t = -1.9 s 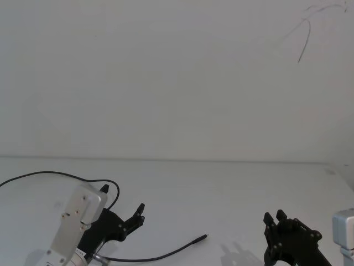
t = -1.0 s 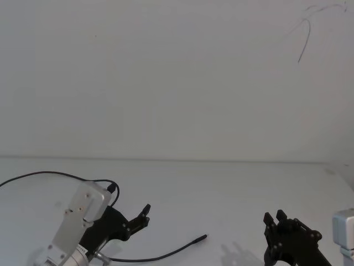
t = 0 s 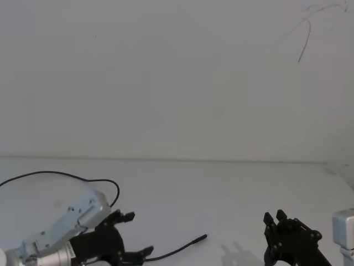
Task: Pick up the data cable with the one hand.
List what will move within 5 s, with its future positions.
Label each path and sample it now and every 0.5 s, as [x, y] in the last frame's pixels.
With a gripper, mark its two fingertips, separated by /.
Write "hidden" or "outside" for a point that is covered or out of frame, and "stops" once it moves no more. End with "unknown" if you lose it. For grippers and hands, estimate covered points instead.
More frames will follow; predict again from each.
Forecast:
robot's left gripper: [134, 216]/[151, 249] [125, 228]/[137, 261] [126, 238]/outside [144, 241]/outside [159, 235]/[173, 265] [167, 234]/[183, 265] [168, 230]/[185, 260] [165, 236]/[183, 265] [167, 241]/[182, 265] [167, 244]/[181, 264] [168, 245]/[180, 263]

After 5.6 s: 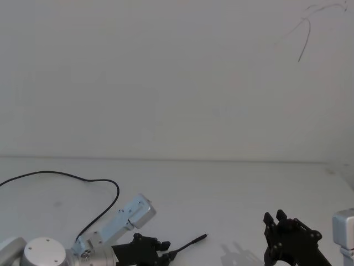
black data cable: [104, 214] [104, 214] [105, 215] [97, 217] [92, 219] [95, 221] [99, 224] stops
black electric screwdriver: [274, 247] [274, 247] [274, 247] [274, 247] [275, 246] [274, 235] [269, 223] [258, 218] [245, 216] [235, 214] [230, 213]
robot's left gripper: [169, 245]/[175, 254] [171, 254]/[172, 256] [173, 257]/[175, 259] [153, 247]/[154, 249] [133, 250]/[134, 252] [142, 254]/[143, 257] [152, 261]/[153, 264] [155, 263]/[156, 265] stops
robot's right gripper: [267, 218]/[276, 216] [267, 218]/[276, 216] [267, 218]/[276, 216] [267, 218]/[276, 216] [267, 218]/[276, 216] [268, 208]/[278, 205] [267, 189]/[277, 187] [260, 184]/[269, 183] [242, 181]/[250, 181] [233, 179]/[240, 179] [231, 177]/[238, 178]

